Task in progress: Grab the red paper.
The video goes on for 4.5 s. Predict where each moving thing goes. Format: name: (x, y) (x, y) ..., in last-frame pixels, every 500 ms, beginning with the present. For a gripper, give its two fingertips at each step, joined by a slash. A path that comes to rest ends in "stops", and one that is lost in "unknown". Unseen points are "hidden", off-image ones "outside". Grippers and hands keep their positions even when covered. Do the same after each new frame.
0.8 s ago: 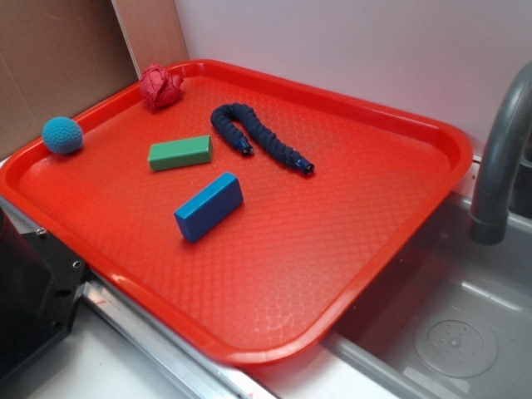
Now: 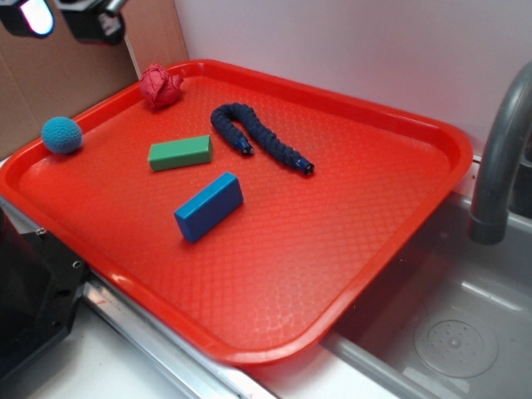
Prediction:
crumpled red paper: (160, 86) (160, 86) (160, 86) (160, 86) (160, 85) (157, 86) (156, 90) (149, 78) hidden hidden
robot's right gripper: (47, 31)/(105, 37) (97, 61)/(155, 56) (118, 73)/(173, 69) (125, 71)/(176, 69) (139, 74)/(187, 73) (143, 73)/(181, 74) (154, 83)/(178, 86) (155, 72)/(177, 74) outside outside

